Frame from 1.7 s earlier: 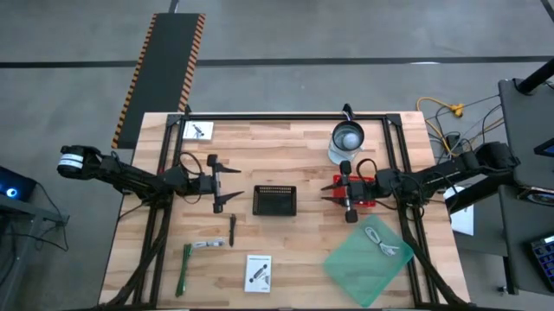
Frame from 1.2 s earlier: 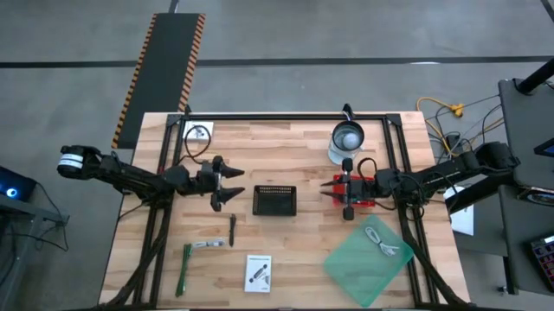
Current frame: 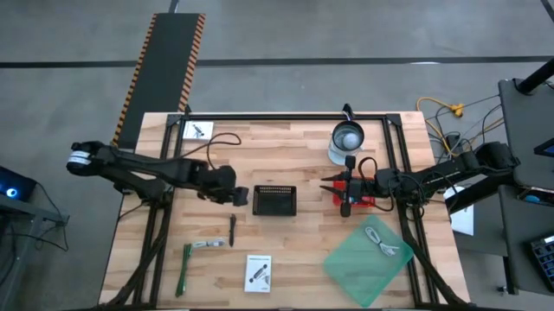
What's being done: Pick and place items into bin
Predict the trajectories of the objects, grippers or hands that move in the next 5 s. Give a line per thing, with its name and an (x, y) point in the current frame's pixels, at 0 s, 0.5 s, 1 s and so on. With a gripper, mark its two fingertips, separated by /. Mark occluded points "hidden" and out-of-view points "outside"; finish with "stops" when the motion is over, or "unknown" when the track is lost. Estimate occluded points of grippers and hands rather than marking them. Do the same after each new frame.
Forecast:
robot's left gripper: (235, 200)/(247, 203) (231, 215)/(244, 217) (227, 222)/(241, 225) (225, 224)/(239, 228) (225, 223)/(239, 228) (228, 216)/(241, 221) (228, 215)/(241, 220) (231, 219)/(238, 221) (233, 221)/(236, 222) (236, 223)/(238, 224) (246, 221)/(247, 223)

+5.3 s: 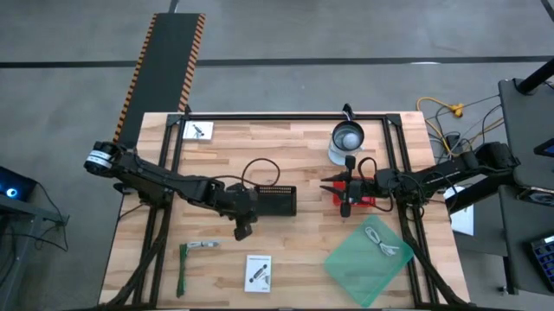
black bundled cable: hidden (267, 207) (281, 193) stops
robot's left gripper: (257, 217)/(257, 220) (272, 211)/(272, 214) (287, 187)/(287, 190) stops
robot's right gripper: (319, 185)/(319, 181) (319, 185)/(319, 181) (319, 187)/(319, 183) (319, 192)/(319, 181) (320, 200)/(319, 183) (309, 202)/(309, 185) (291, 199)/(292, 183) (285, 198)/(286, 183) (280, 199)/(280, 186) (280, 196)/(280, 189) (280, 193)/(280, 192)

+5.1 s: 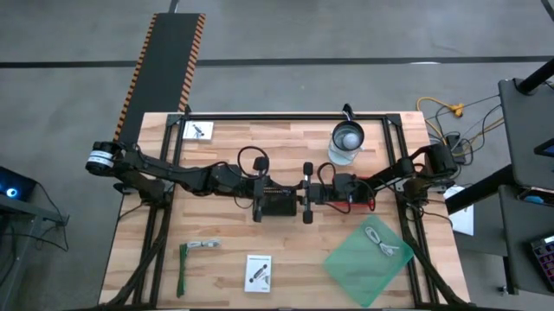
black bundled cable: (282, 193) (281, 193) (281, 193) (282, 193) (288, 189) (293, 186) (299, 183) (308, 183) (318, 188) (325, 197) (330, 207)
robot's left gripper: (288, 188)/(288, 194) (284, 186)/(282, 198) (260, 187)/(259, 199) (244, 185)/(244, 196) (237, 181)/(237, 192) stops
robot's right gripper: (280, 193)/(280, 192) (280, 193)/(280, 192) (280, 194)/(280, 193) (282, 194)/(282, 193) (290, 191)/(290, 190) (297, 189)/(297, 188) (301, 187)/(301, 186) (310, 187)/(311, 186) (321, 194)/(322, 193) (329, 203)/(329, 202) (334, 212)/(335, 212)

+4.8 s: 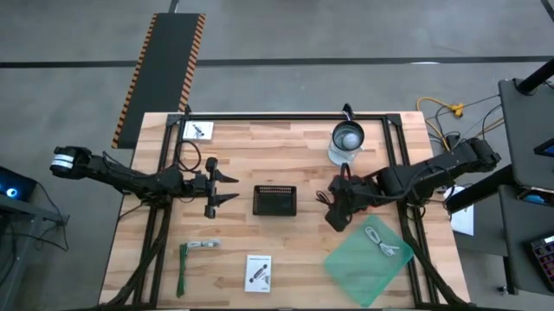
black bundled cable: (327, 202) (335, 215) (344, 229) (354, 236) (364, 241) (369, 242) (368, 241) (369, 247) hidden hidden hidden
robot's right gripper: (330, 208)/(331, 208) (338, 221)/(338, 220) (347, 238)/(347, 237) (359, 254)/(360, 253) (370, 256)/(371, 255) stops

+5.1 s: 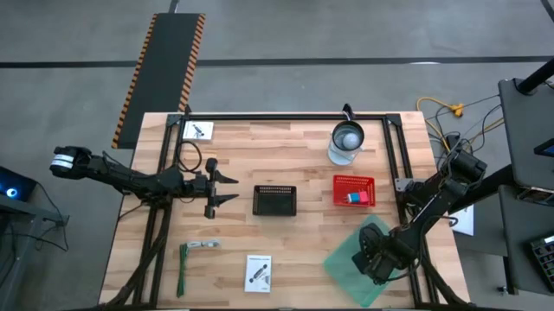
robot's right gripper: (372, 253)/(373, 252) (369, 254)/(370, 254) (370, 252)/(371, 252) (370, 251)/(370, 251) (369, 252)/(371, 251) (367, 254)/(372, 250) (366, 255)/(373, 249) (365, 256)/(373, 250) (363, 260)/(372, 254) stops

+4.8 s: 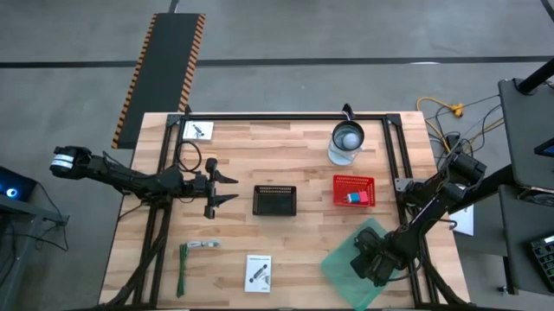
robot's right gripper: (363, 261)/(372, 255) (359, 259)/(368, 252) (354, 260)/(361, 251) (344, 255)/(350, 247) (336, 255)/(340, 246) (323, 250)/(326, 240) (313, 246)/(315, 236) (304, 242)/(306, 231) (300, 250)/(298, 238) (300, 251)/(295, 241) (299, 251)/(292, 243)

